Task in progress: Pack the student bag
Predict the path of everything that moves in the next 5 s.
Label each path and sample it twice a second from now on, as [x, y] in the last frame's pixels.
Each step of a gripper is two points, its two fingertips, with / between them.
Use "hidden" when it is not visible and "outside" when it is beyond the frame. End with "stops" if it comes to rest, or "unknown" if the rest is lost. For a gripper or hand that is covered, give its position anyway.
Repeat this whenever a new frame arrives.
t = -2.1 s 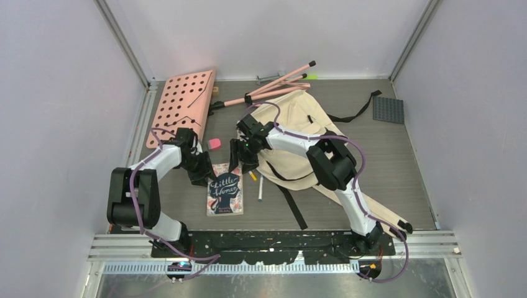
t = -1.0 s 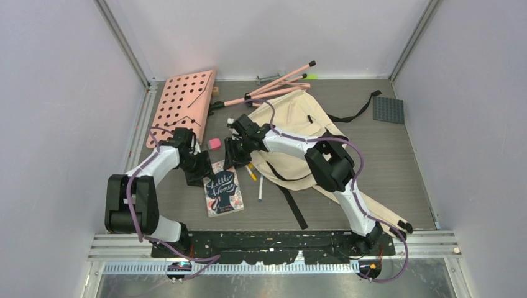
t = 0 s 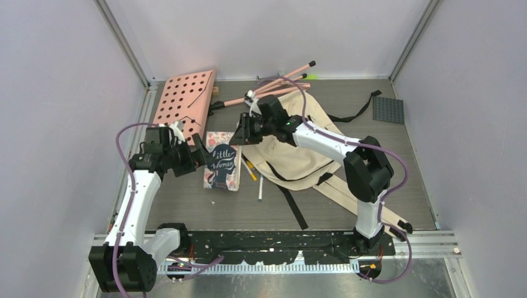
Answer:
Little Women book: [222, 161] [239, 130] [236, 126] [246, 131] [263, 143] [280, 156] [282, 158] [286, 153] [286, 147] [320, 142] [356, 136]
robot's left gripper: [196, 169]/[215, 160] [209, 146]/[222, 138] [225, 131]/[229, 127] [233, 131]/[234, 130] [261, 146]/[261, 145] [271, 152]/[271, 151] [273, 152]/[273, 151] [274, 147]/[275, 146] [274, 143]/[274, 142] [270, 131]/[278, 133] [306, 161]/[316, 173]
robot's right gripper: [231, 143]/[235, 143] [252, 113]/[256, 114] [249, 107]/[252, 108] [263, 98]/[274, 103] [277, 101]/[286, 101] [281, 117]/[287, 118] [284, 121]/[288, 121] [283, 121]/[288, 122] [285, 119]/[286, 119] [303, 105]/[307, 106] [369, 101]/[375, 104]

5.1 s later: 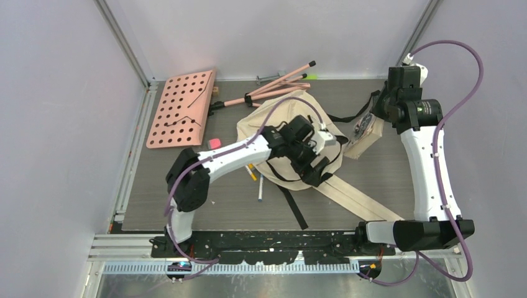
Little Women book: [364, 134] [367, 140] [366, 144] [350, 147] [329, 151] [320, 135] [313, 128] [307, 128] [303, 130] [303, 135] hidden
robot's left gripper: [309, 171]/[319, 185] [301, 165]/[313, 184] [303, 167]/[310, 177] [303, 153]/[304, 154] [298, 123]/[299, 123] [303, 118]/[304, 118] [301, 111]/[301, 111] [301, 108]/[302, 109] [302, 111]/[303, 111] [297, 118]/[298, 118] [285, 141]/[298, 146]
robot's right gripper: [376, 108]/[382, 111] [383, 115]/[390, 118] [381, 118]/[387, 120] [375, 124]/[381, 127] [350, 132]/[355, 136] [342, 118]/[344, 122] [330, 118]/[332, 122] [312, 112]/[315, 116] [303, 115]/[309, 122] [311, 121]/[326, 130] [363, 124]/[383, 137]

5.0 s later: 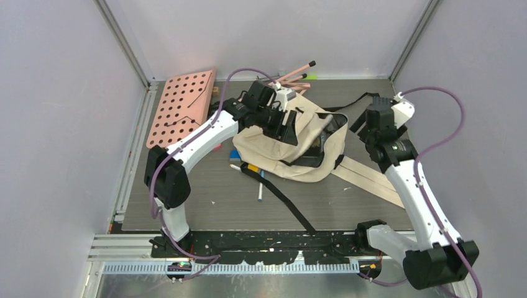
robot's left gripper: [286, 139]/[298, 144] [265, 123]/[283, 125] [245, 121]/[263, 118] [246, 123]/[261, 122] [248, 125]/[258, 125] [250, 126]/[253, 126] stops
robot's right gripper: [359, 125]/[378, 138] [345, 111]/[365, 119] [329, 112]/[341, 119] [325, 112]/[335, 119] [317, 112]/[325, 119] [318, 109]/[320, 111] [316, 104]/[321, 110] [316, 110]/[322, 118] [315, 111]/[321, 118] [314, 109]/[317, 113] [315, 107]/[318, 110]

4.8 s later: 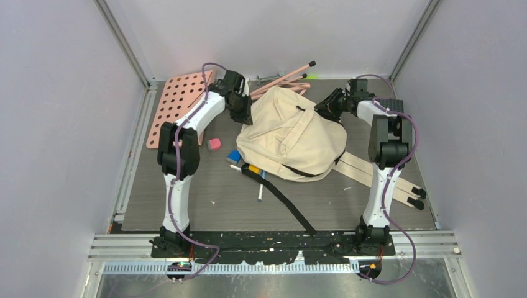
robot's left gripper: [250, 124]/[252, 123] [251, 123]/[251, 123] [249, 126]/[250, 126] [252, 114]/[263, 112] [259, 107]/[264, 105] [262, 107]/[262, 107] [260, 108]/[260, 108] [259, 109]/[260, 109] [257, 110]/[257, 110] [258, 92]/[268, 87] [274, 99]/[278, 98]
robot's right gripper: [315, 107]/[318, 111] [318, 106]/[319, 107] [323, 109]/[324, 110] [322, 110]/[324, 112] [319, 109]/[324, 113] [320, 113]/[322, 114] [323, 112]/[324, 112] [326, 115]/[327, 115] [329, 119]/[330, 120] [326, 117]/[326, 117] [325, 117]/[325, 118]

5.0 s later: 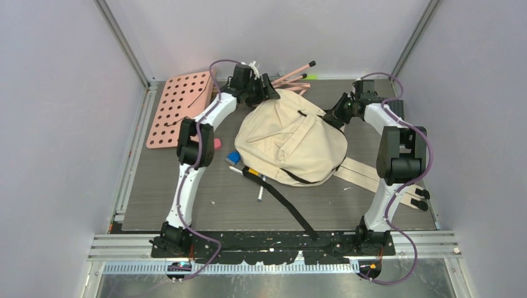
cream backpack: [291, 138] [291, 138] [289, 137] [296, 134] [303, 131] [307, 131] [299, 143] [294, 144] stops
white marker with blue cap: [262, 187] [262, 187] [263, 187] [264, 187] [265, 188] [267, 189] [270, 195] stops
yellow eraser block: [254, 170] [254, 170] [255, 174] [258, 175] [262, 175] [264, 176] hidden hidden hidden hidden hidden
robot's left gripper: [271, 100]/[279, 97] [275, 97]/[276, 97] [266, 95]/[267, 95] [264, 91]/[265, 91] [276, 92]/[276, 92] [279, 118]/[280, 117] [255, 126]/[274, 125] [274, 87]/[289, 84] [285, 94]/[296, 93] [292, 95]/[302, 94] [286, 100]/[294, 99]
robot's right gripper: [325, 117]/[325, 118] [329, 119]/[330, 119] [341, 119]/[342, 120] [349, 99]/[350, 100] [358, 85]/[359, 85] [338, 72]/[339, 72] [310, 83]/[310, 83] [308, 86]/[309, 87] [307, 88]/[307, 89] stops

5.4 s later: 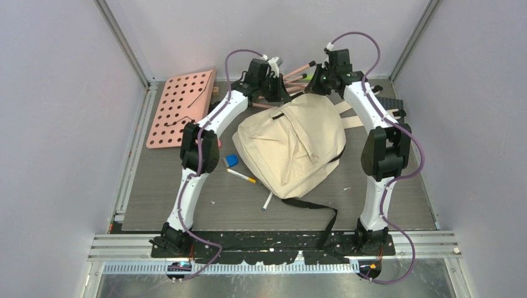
robot's left gripper: [289, 99]/[290, 99] [288, 98]/[289, 98] [273, 99]/[274, 99] [260, 96]/[269, 96] [288, 87]/[299, 92] [301, 97]/[313, 108] [303, 81]/[316, 97] [306, 92]/[315, 104] [308, 96]/[309, 97] [306, 93]/[307, 94] [303, 91]/[304, 91]
robot's right gripper: [308, 90]/[308, 90] [330, 94]/[331, 94] [339, 112]/[340, 112] [344, 112]/[344, 113] [346, 114]/[347, 115] [344, 114]/[345, 114] [344, 113]/[344, 113] [343, 112]/[344, 113] [344, 113]/[344, 113] [345, 126]/[346, 126] [337, 139]/[338, 140]

